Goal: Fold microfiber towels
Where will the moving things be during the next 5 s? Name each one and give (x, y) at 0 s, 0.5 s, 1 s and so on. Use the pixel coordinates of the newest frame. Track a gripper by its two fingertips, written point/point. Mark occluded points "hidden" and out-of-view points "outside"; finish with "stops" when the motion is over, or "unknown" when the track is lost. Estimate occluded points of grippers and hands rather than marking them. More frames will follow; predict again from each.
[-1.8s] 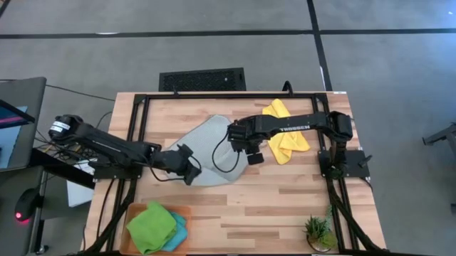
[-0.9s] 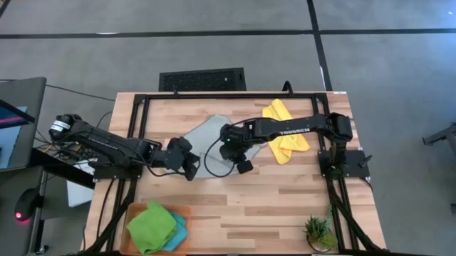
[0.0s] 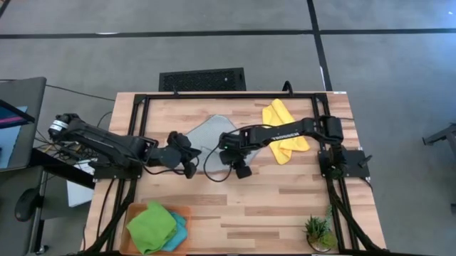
grey microfiber towel: (212, 147) (212, 145) (212, 145) (211, 145) (209, 145) (206, 145) (204, 145) (203, 144) (201, 149) stops
robot's left gripper: (201, 152)/(201, 152) (195, 146)/(195, 146) (188, 143)/(188, 143) (184, 141)/(184, 141) (184, 142)/(184, 142) (184, 156)/(184, 156) (185, 162)/(185, 162) (184, 162)/(184, 162) (187, 189)/(187, 189) (175, 177)/(175, 177) (166, 171)/(166, 171)
robot's right gripper: (230, 168)/(228, 162) (241, 164)/(239, 158) (248, 161)/(246, 155) (256, 161)/(254, 154) (256, 153)/(255, 152) (249, 138)/(249, 138) (244, 124)/(244, 124) (248, 122)/(248, 122) (254, 141)/(254, 141) (241, 128)/(241, 127) (236, 116)/(236, 115)

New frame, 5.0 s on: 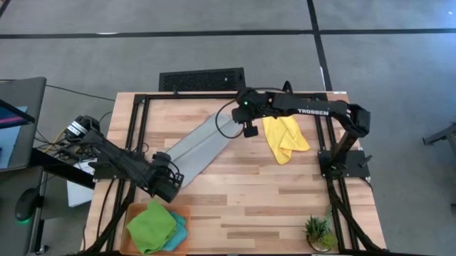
grey microfiber towel: (199, 148) (198, 147) (198, 146) (198, 146) (198, 146) (198, 146) (198, 146) (199, 145) (203, 140) (209, 134) (213, 131)
robot's left gripper: (166, 171)/(166, 171) (161, 167)/(161, 167) (158, 163)/(158, 163) (151, 161)/(156, 163) (171, 168)/(176, 172) (181, 178)/(185, 183) (180, 178)/(184, 183) (181, 181)/(181, 181) (184, 163)/(184, 163) (203, 132)/(203, 132) (216, 118)/(216, 118)
robot's right gripper: (236, 116)/(236, 115) (230, 114)/(230, 114) (227, 110)/(227, 108) (229, 112)/(227, 104) (235, 117)/(234, 106) (237, 137)/(234, 127) (237, 138)/(234, 128) (240, 139)/(237, 129) (245, 125)/(244, 114) (255, 114)/(255, 103) (260, 110)/(261, 99)

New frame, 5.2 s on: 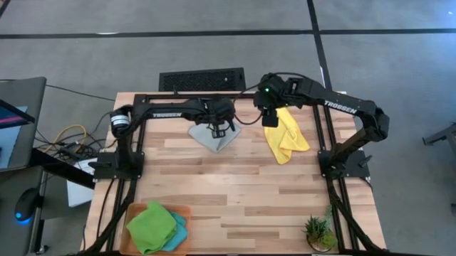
grey microfiber towel: (214, 131) (215, 130) (215, 130) (216, 129) (216, 129) (216, 129) (217, 129) (216, 132) (204, 146) (190, 164) (178, 181)
robot's left gripper: (221, 116)/(221, 117) (225, 120)/(225, 120) (224, 118)/(224, 124) (206, 135)/(207, 141) (206, 143)/(206, 149) (212, 143)/(211, 149) (212, 146)/(211, 151) (212, 149)/(212, 149) (197, 153)/(197, 153) (180, 169)/(180, 169) (167, 181)/(167, 181)
robot's right gripper: (260, 110)/(261, 99) (260, 110)/(261, 99) (260, 110)/(261, 99) (259, 119)/(258, 107) (258, 120)/(257, 109) (258, 120)/(257, 109) (258, 121)/(257, 109) (259, 121)/(258, 110) (259, 121)/(258, 110) (254, 125)/(253, 114) (251, 128)/(250, 117)

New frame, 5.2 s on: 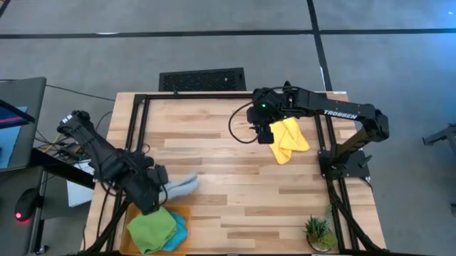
grey microfiber towel: (173, 188) (167, 202) (163, 210) (161, 215) (160, 218) (159, 219) (159, 219) (158, 221) stops
robot's left gripper: (163, 189)/(163, 189) (152, 212)/(152, 212) (151, 228)/(151, 228) (157, 247)/(157, 247) (157, 240)/(158, 243) (151, 241)/(154, 248) (158, 216)/(162, 223) (163, 223)/(165, 230) (160, 216)/(163, 224) (174, 192)/(176, 200) (189, 165)/(191, 172)
robot's right gripper: (250, 129)/(249, 117) (250, 133)/(248, 121) (247, 132)/(246, 120) (247, 131)/(246, 120) (247, 131)/(246, 120) (247, 131)/(246, 120) (247, 131)/(246, 120) (247, 131)/(246, 120) (247, 131)/(246, 120) (265, 137)/(263, 126) (277, 153)/(277, 141)

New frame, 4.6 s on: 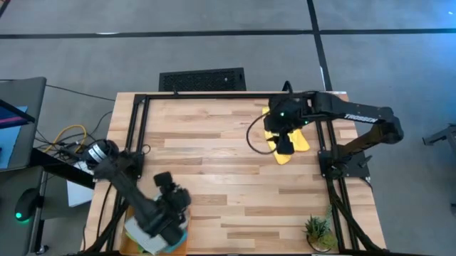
yellow microfiber towel: (284, 132) (284, 132) (284, 132) (284, 132) (284, 132) (282, 131) (274, 138) (267, 147) (266, 153) stops
robot's left gripper: (178, 186)/(181, 193) (190, 162)/(192, 169) (190, 160)/(192, 166) (190, 160)/(193, 166) (190, 163)/(192, 169) (195, 167)/(198, 173) (201, 168)/(204, 175) (233, 173)/(232, 180) (260, 171)/(258, 178) (266, 167)/(263, 173) (263, 163)/(261, 169)
robot's right gripper: (267, 141)/(266, 129) (277, 155)/(277, 144) (281, 164)/(281, 154) (281, 168)/(280, 158) (280, 163)/(280, 160) (274, 154)/(274, 154) (271, 156)/(271, 155) (272, 170)/(272, 169) (273, 176)/(273, 175) (274, 175)/(274, 175) (277, 173)/(277, 172)

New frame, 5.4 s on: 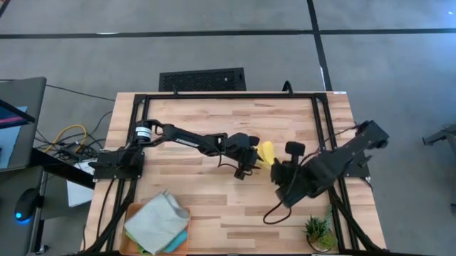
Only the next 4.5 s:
yellow microfiber towel: (267, 157) (281, 173) (278, 172) stops
robot's left gripper: (263, 162)/(261, 168) (262, 161)/(259, 167) (247, 162)/(243, 168) (240, 169)/(236, 174) (250, 172)/(246, 177) (251, 168)/(247, 173) (250, 173)/(246, 178) (252, 172)/(248, 177) (249, 178)/(245, 183) (247, 178)/(246, 178)
robot's right gripper: (280, 168)/(280, 168) (285, 157)/(285, 157) (289, 159)/(289, 159) stops

